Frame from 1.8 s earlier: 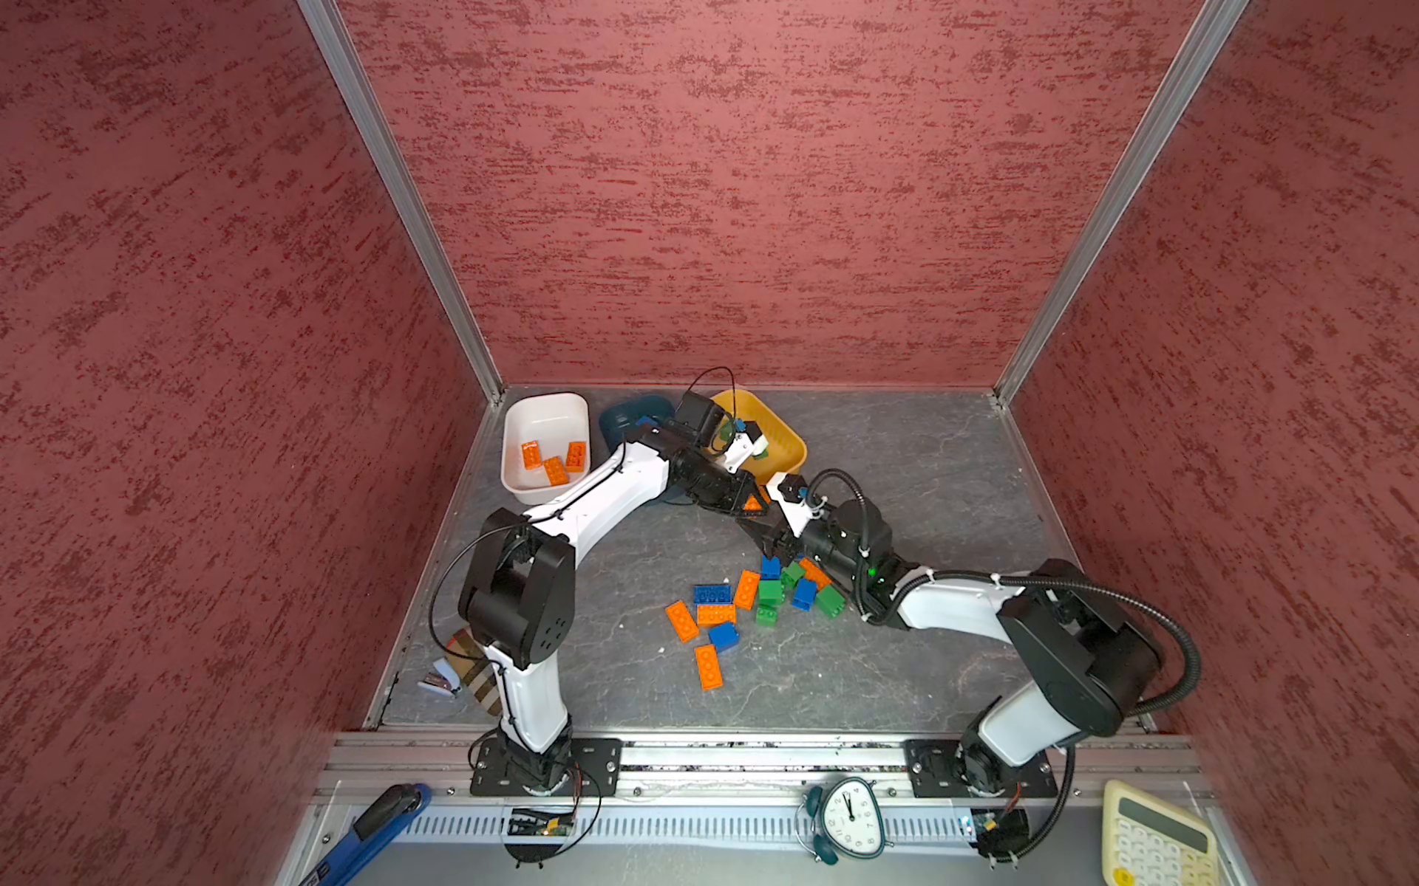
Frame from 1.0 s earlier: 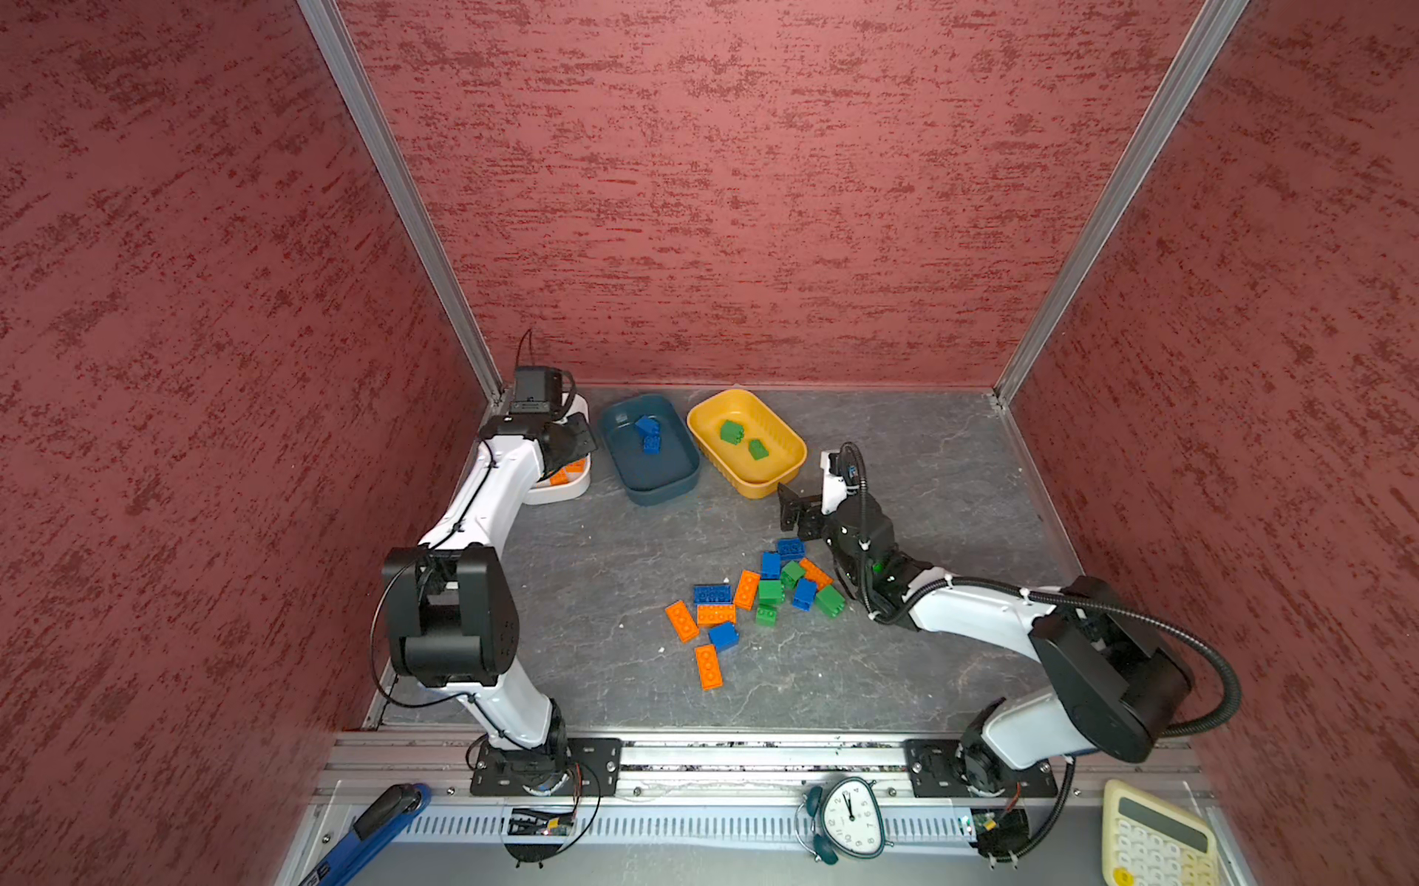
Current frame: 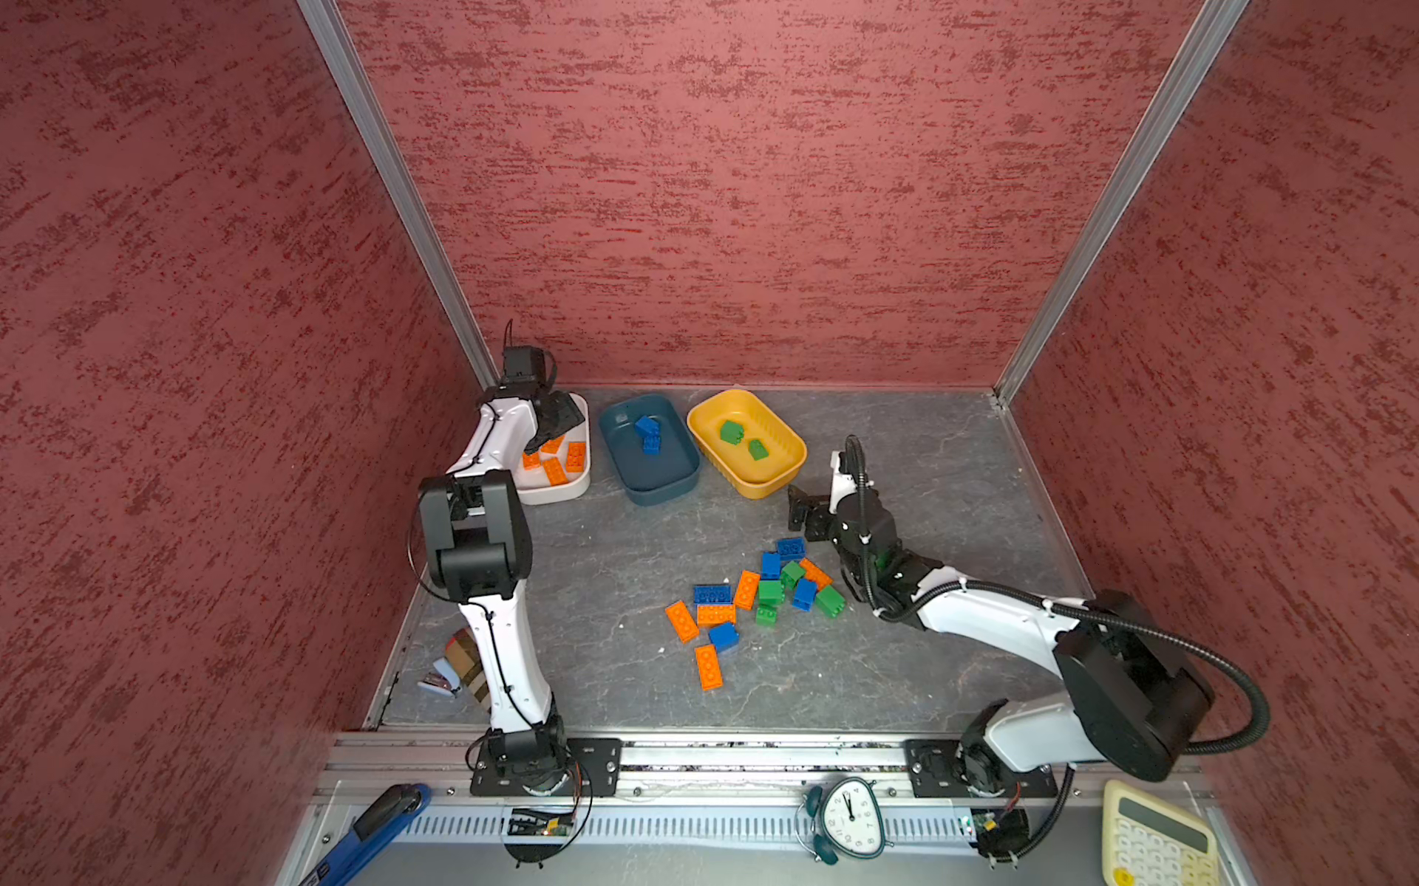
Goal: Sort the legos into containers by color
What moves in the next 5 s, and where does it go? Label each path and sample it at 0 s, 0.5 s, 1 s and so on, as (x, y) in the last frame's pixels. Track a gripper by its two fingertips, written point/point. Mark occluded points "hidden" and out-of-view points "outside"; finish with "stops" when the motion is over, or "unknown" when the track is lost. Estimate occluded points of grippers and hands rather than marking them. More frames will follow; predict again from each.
blue lego brick: (789, 547) (789, 547) (789, 547) hidden hidden hidden hidden hidden (659, 452) hidden hidden
robot's left gripper: (541, 435)/(572, 417) (568, 424)/(613, 405) (608, 445)/(655, 430) (618, 441)/(666, 427) (618, 443)/(665, 429) (617, 446)/(664, 433) (590, 466)/(639, 449) (573, 482)/(622, 461) (593, 484)/(642, 465) (656, 489)/(704, 474) (664, 489)/(712, 475)
robot's right gripper: (791, 487)/(843, 485) (792, 500)/(842, 501) (789, 547)/(834, 541) (778, 543)/(813, 541) (779, 549)/(810, 547) (768, 549)/(791, 545) (710, 470)/(731, 464) (659, 438)/(686, 428) (710, 486)/(745, 469) (821, 583)/(857, 578) (819, 612)/(853, 606)

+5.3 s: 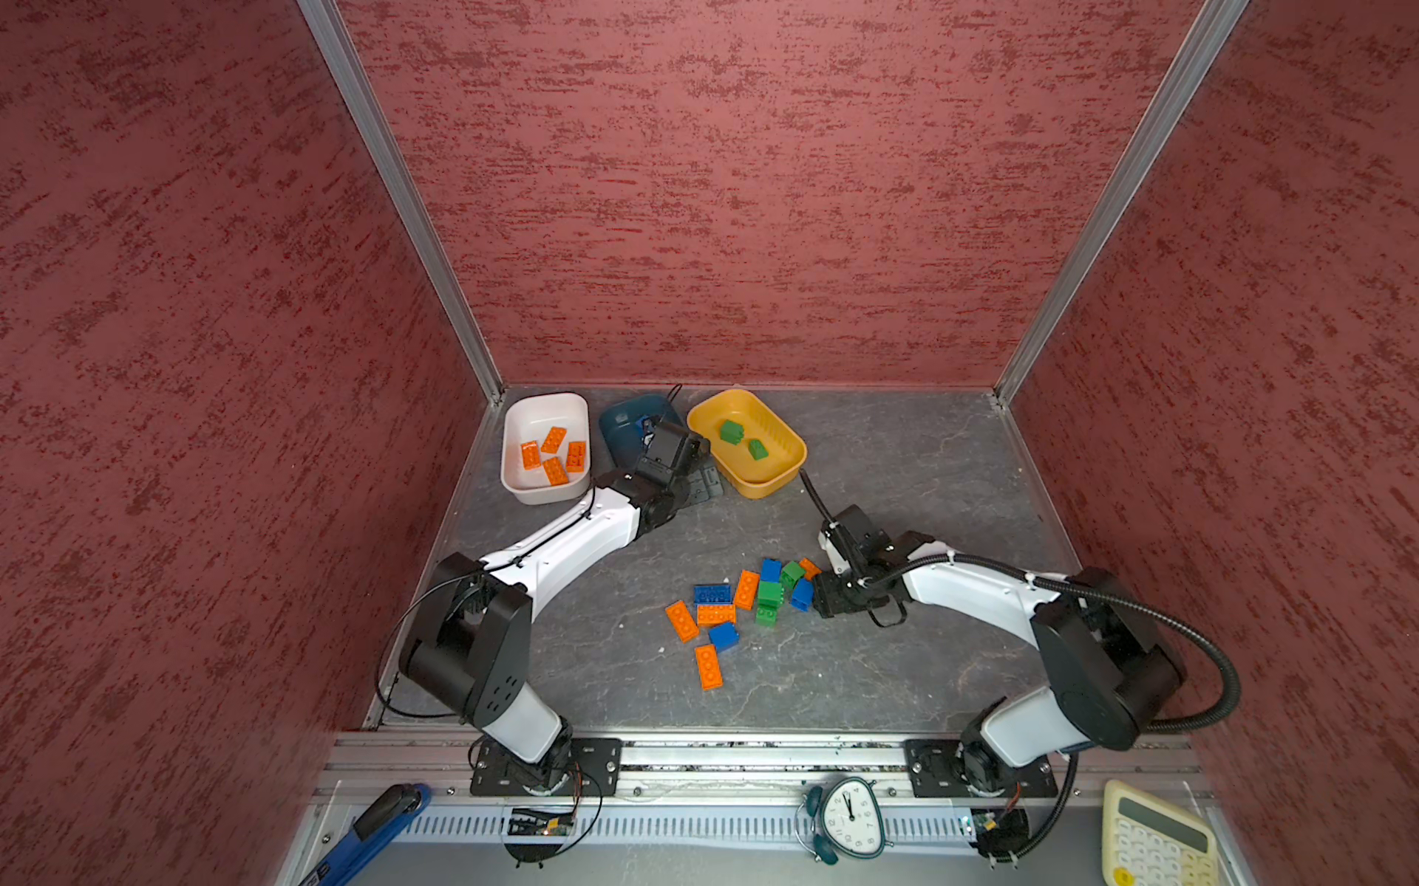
green lego brick: hidden hidden hidden (780, 470) hidden (736, 463) stops
robot's left gripper: (663, 489)/(711, 475) (662, 489)/(711, 474) (666, 489)/(715, 476) (678, 495)/(728, 489) (672, 521)/(723, 518) (690, 537)/(740, 542) (740, 561)/(773, 573) (768, 567)/(783, 574) (769, 562)/(788, 571) (764, 564)/(777, 571) (705, 485)/(719, 485)
robot's right gripper: (813, 605)/(846, 598) (821, 595)/(843, 591) (821, 573)/(837, 571) (790, 492)/(805, 491) (770, 431)/(784, 431) (745, 406)/(772, 408) (760, 431)/(802, 433) (822, 446)/(868, 460) (822, 445)/(868, 459) (815, 448)/(861, 461) (810, 452)/(854, 463)

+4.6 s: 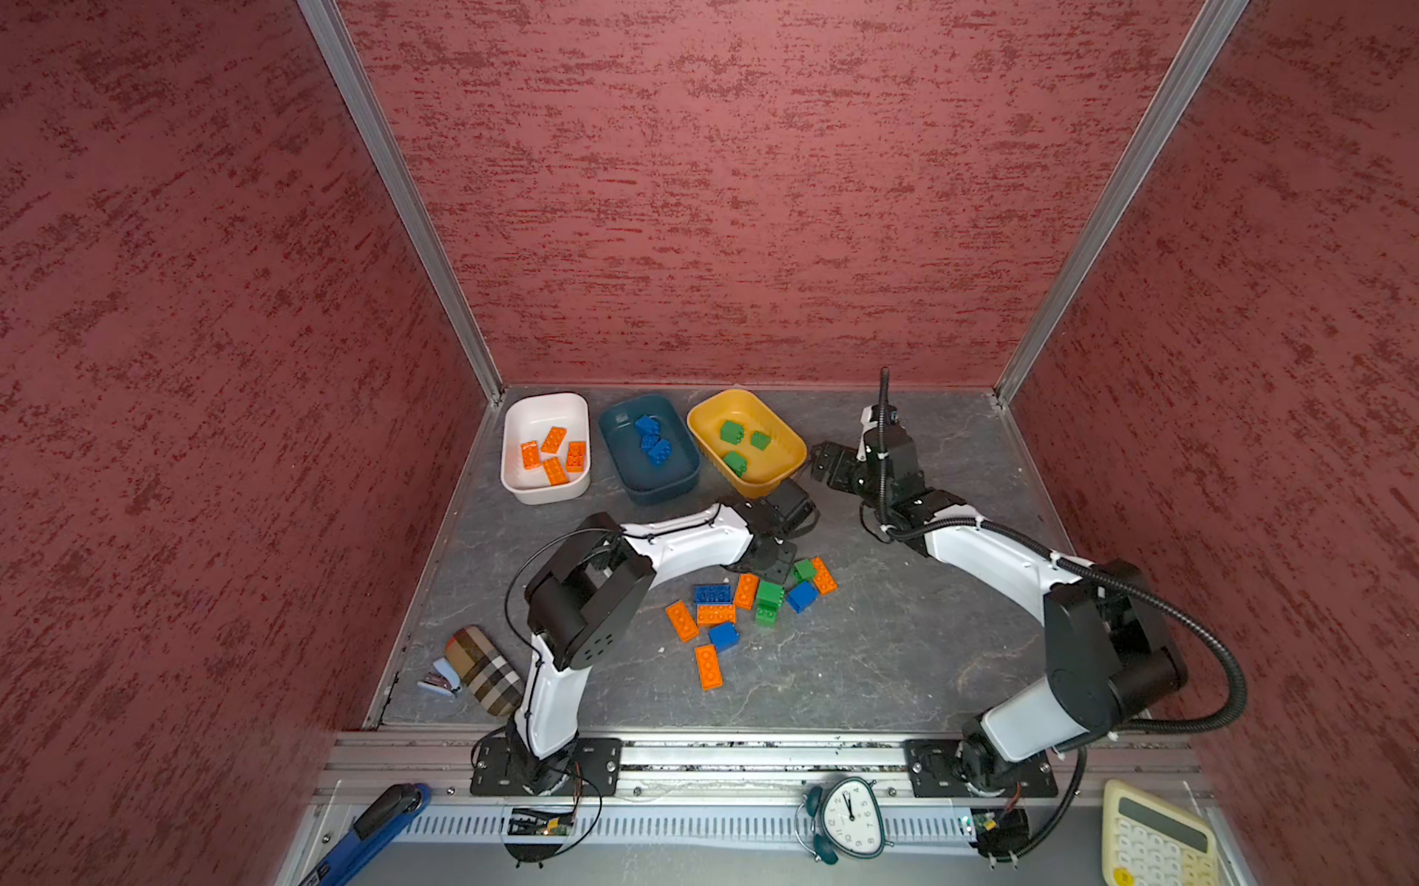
orange lego brick: (823, 576) (823, 576) (823, 576) (823, 576) hidden hidden hidden (811, 529) (775, 506) (744, 491) (720, 490)
robot's left gripper: (760, 559)/(773, 565) (685, 473)/(699, 472) (644, 431)/(657, 428) (628, 435)/(668, 426) (630, 428)/(677, 417) (630, 427)/(677, 416) (657, 434)/(705, 427) (686, 451)/(733, 452) (718, 478)/(759, 480) (735, 483)/(750, 483) (730, 481)/(735, 481)
robot's right gripper: (813, 449)/(858, 461) (810, 451)/(855, 463) (815, 453)/(861, 465) (810, 518)/(851, 523) (814, 588)/(844, 587) (810, 590)/(833, 587) (825, 585)/(841, 582) (803, 534)/(819, 531) (761, 514)/(774, 507) (738, 503)/(748, 492) (725, 510)/(753, 485)

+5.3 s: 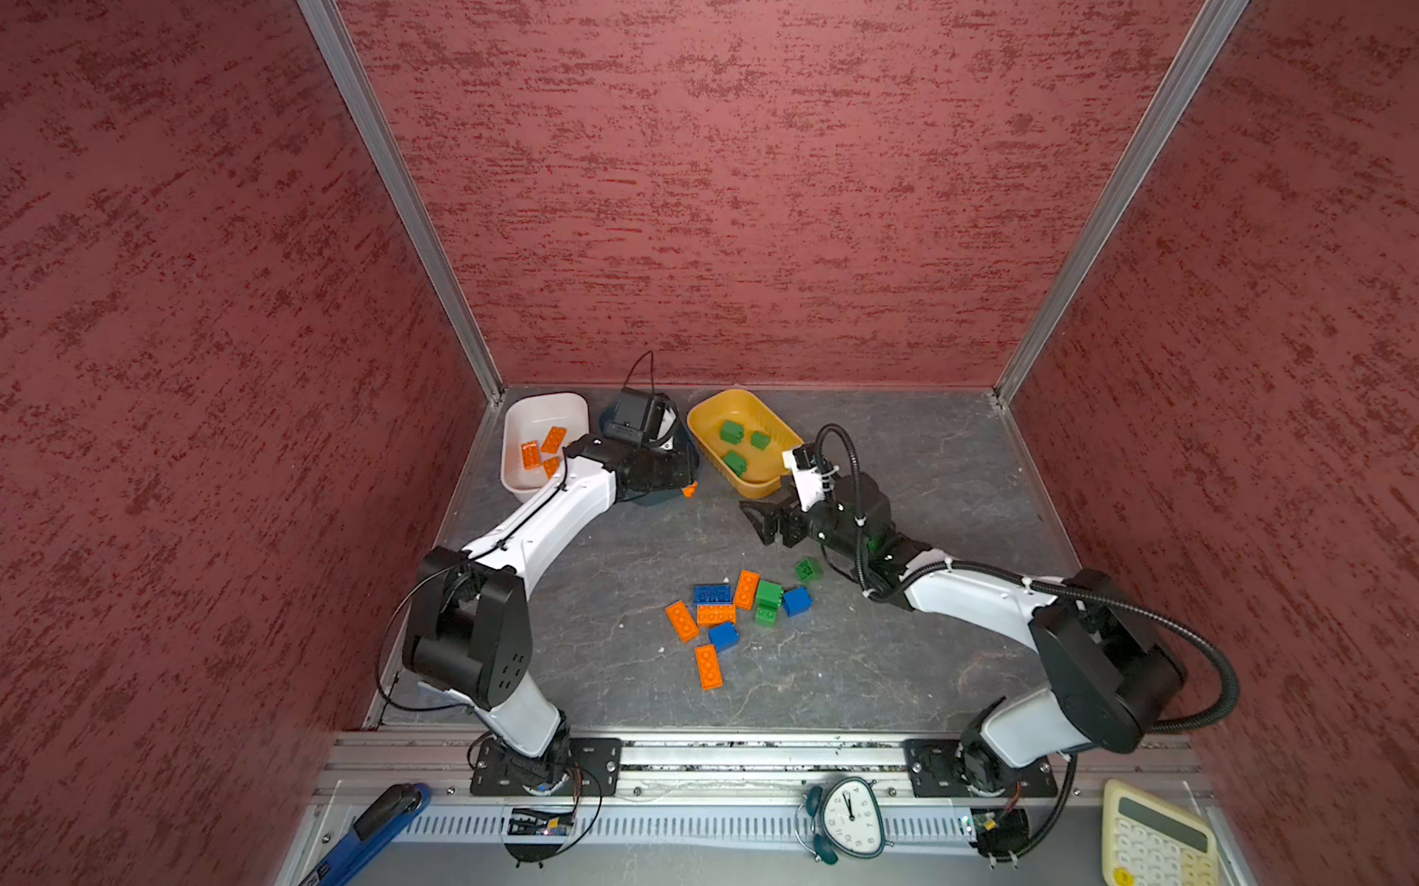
orange lego brick: (687, 485) (630, 476) (573, 466) (540, 459) stops
robot's left gripper: (687, 470)/(692, 470) (568, 452)/(573, 450) (534, 446)/(540, 442) (539, 461)/(578, 437) (619, 504)/(669, 491) (679, 598)/(732, 600) (680, 632)/(719, 631) (653, 622)/(690, 609) (658, 630)/(691, 620) (666, 631)/(697, 626) (677, 623)/(692, 622)
robot's right gripper: (742, 502)/(780, 480) (783, 475)/(830, 471) (799, 474)/(846, 473) (800, 481)/(848, 480) (793, 480)/(840, 480) (787, 482)/(833, 484) stops

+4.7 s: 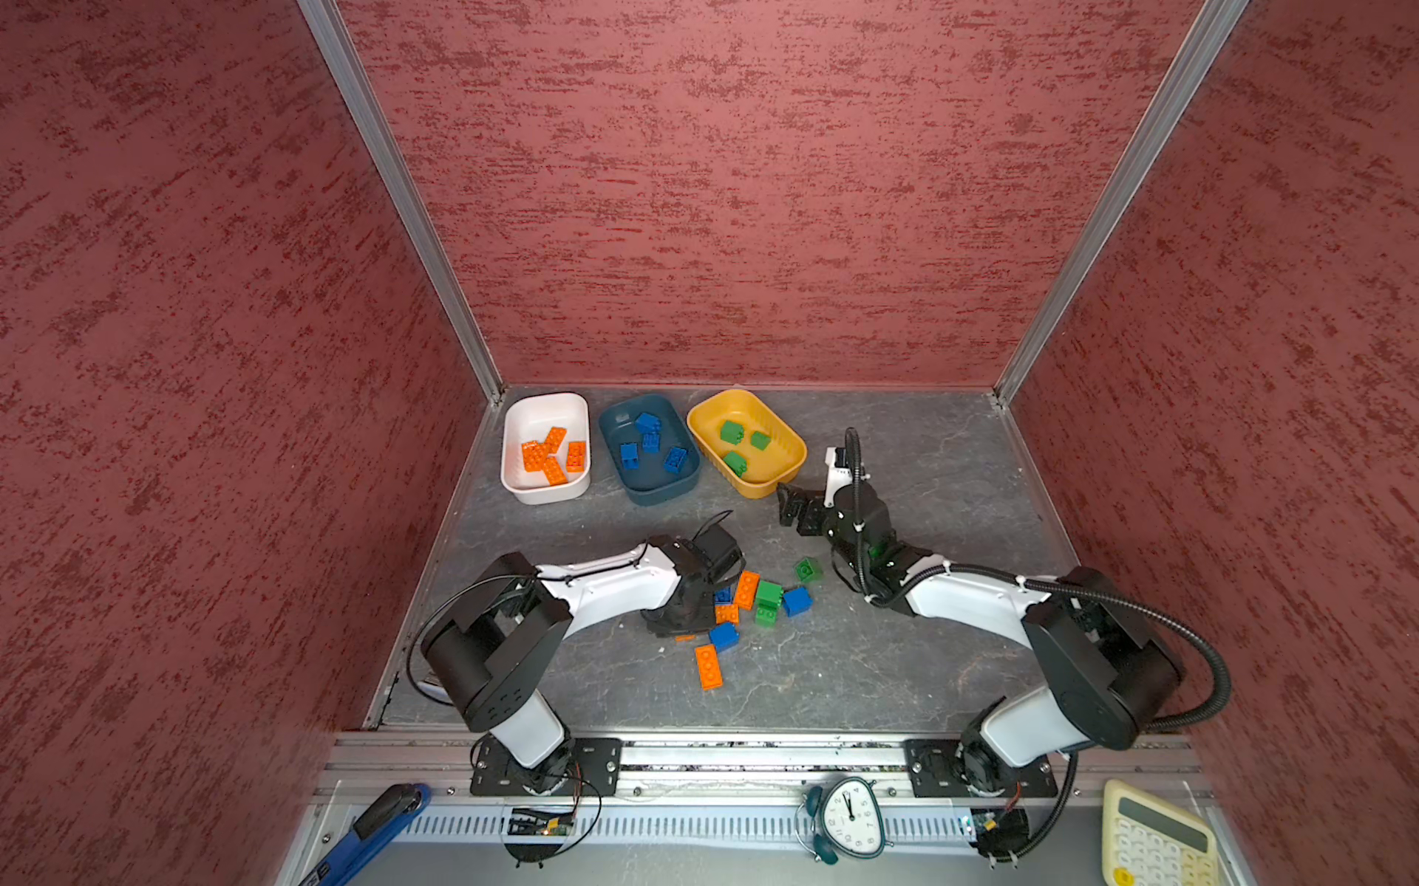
orange lego brick: (683, 625) hidden hidden (559, 445) (570, 438) hidden hidden (572, 432) (572, 432) hidden (572, 432)
green lego brick: (769, 594) (769, 594) (769, 594) (769, 594) (769, 594) hidden hidden (767, 594) hidden (778, 512) (769, 460)
robot's left gripper: (676, 629)/(695, 628) (656, 592)/(670, 589) (579, 492)/(592, 485) (528, 443)/(539, 435) (531, 441)/(566, 419) (545, 449)/(587, 423) (546, 459)/(588, 433) (550, 464)/(591, 438) (551, 465)/(592, 438) (591, 455)/(639, 438) (656, 486)/(707, 490)
robot's right gripper: (780, 485)/(827, 487) (781, 488)/(828, 491) (780, 485)/(826, 488) (780, 483)/(827, 486) (753, 523)/(793, 501) (743, 618)/(757, 573) (754, 599)/(769, 566) (765, 610)/(777, 582) (763, 603)/(770, 586) (766, 539)/(776, 526) (758, 451)/(770, 444)

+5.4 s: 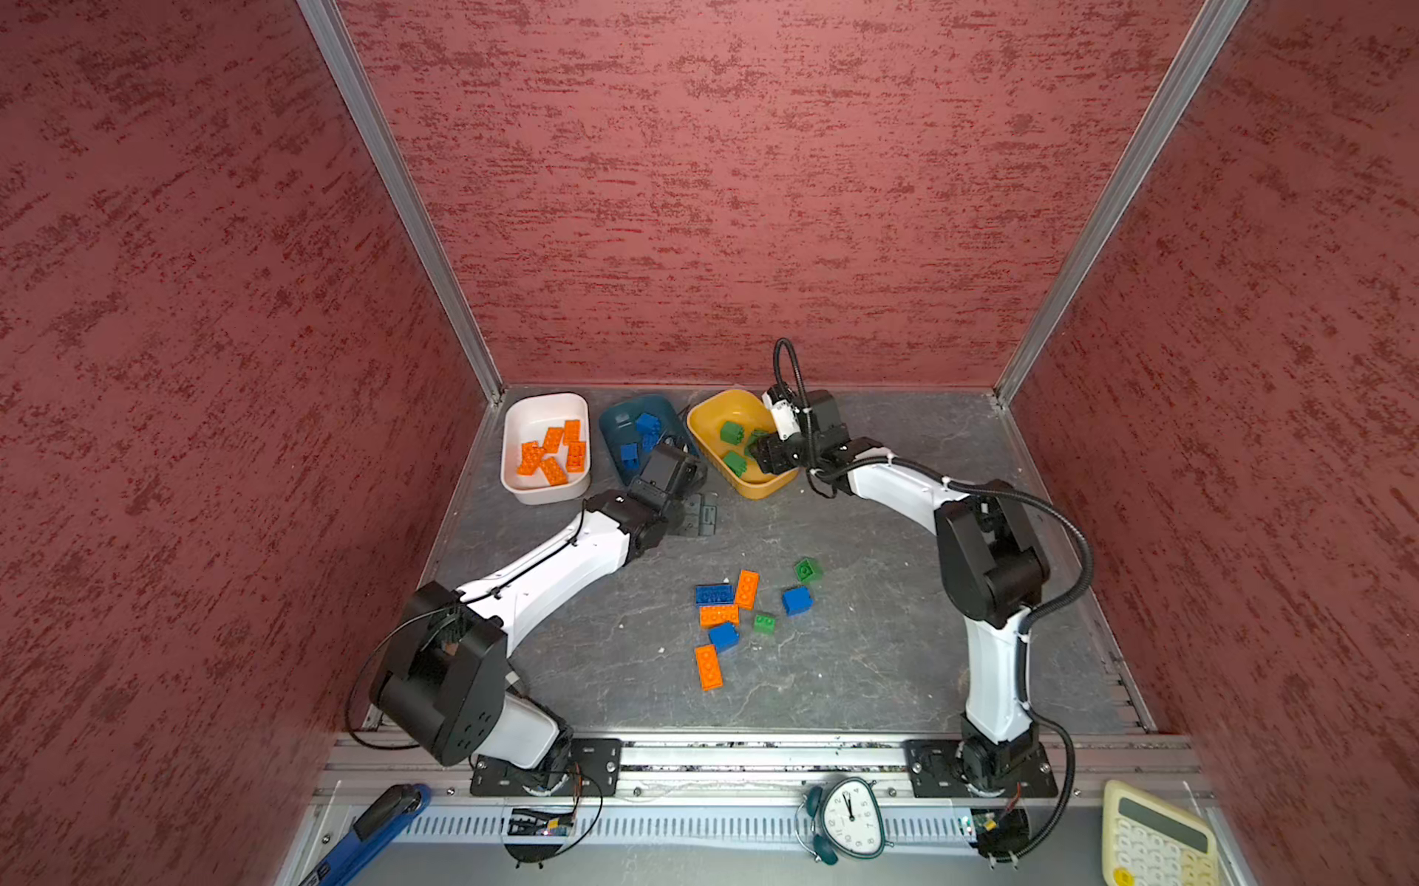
green lego brick: (805, 569) (805, 569) hidden hidden hidden hidden hidden hidden hidden hidden (783, 461)
robot's left gripper: (657, 503)/(708, 509) (666, 501)/(716, 507) (671, 498)/(720, 504) (672, 502)/(721, 507) (672, 502)/(721, 507) (672, 502)/(721, 507) (672, 502)/(721, 507) (675, 512)/(724, 519) (705, 541)/(745, 554) (737, 576)/(759, 589) (746, 578)/(758, 586)
robot's right gripper: (751, 447)/(780, 437) (792, 488)/(828, 484) (798, 529)/(839, 532) (785, 569)/(818, 566) (792, 575)/(813, 569) (783, 555)/(802, 548) (771, 470)/(789, 467) (757, 441)/(775, 438) (747, 441)/(789, 433) (813, 437)/(860, 448) (821, 430)/(868, 443)

